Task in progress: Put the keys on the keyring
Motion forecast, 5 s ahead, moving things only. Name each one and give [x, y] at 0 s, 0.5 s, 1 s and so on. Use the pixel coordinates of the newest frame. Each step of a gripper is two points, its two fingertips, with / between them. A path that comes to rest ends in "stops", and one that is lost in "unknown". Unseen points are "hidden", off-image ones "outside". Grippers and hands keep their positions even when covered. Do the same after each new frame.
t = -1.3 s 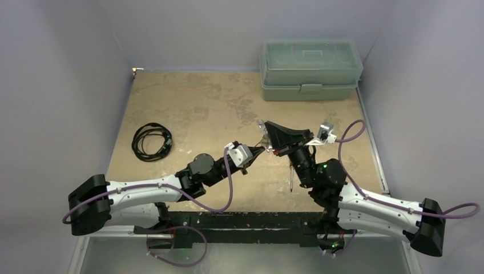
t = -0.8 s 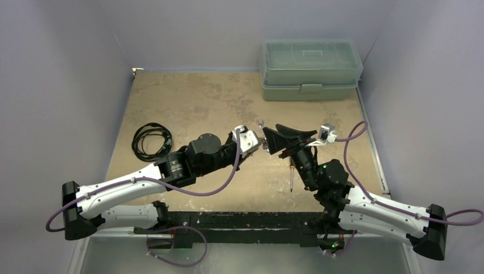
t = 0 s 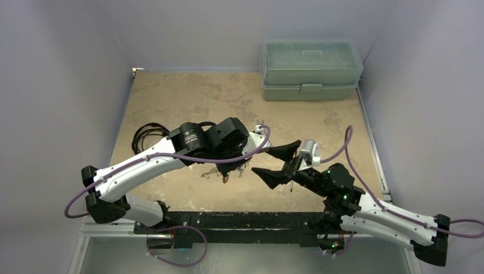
metal keyring plate with coloured key tags: [226, 169] [229, 175] [229, 179] [234, 176] [234, 178] [222, 180] [219, 180] [222, 179] stops
robot's left gripper: [235, 168]/[235, 169] [237, 176]/[237, 177] [238, 180]/[239, 181] [234, 163]/[240, 190] [186, 136]/[210, 151] [181, 135]/[206, 146] [182, 136]/[207, 146] [184, 135]/[208, 145] [183, 136]/[208, 145] [183, 138]/[208, 147] [176, 138]/[202, 143]
robot's right gripper: [251, 168]/[260, 149] [244, 181]/[249, 158] [242, 179]/[243, 173] [242, 170]/[242, 169] [236, 172]/[237, 172] [222, 170]/[222, 170] [224, 172]/[224, 172] [223, 161]/[232, 161] [236, 126]/[250, 122] [283, 117]/[304, 119] [293, 139]/[313, 145]

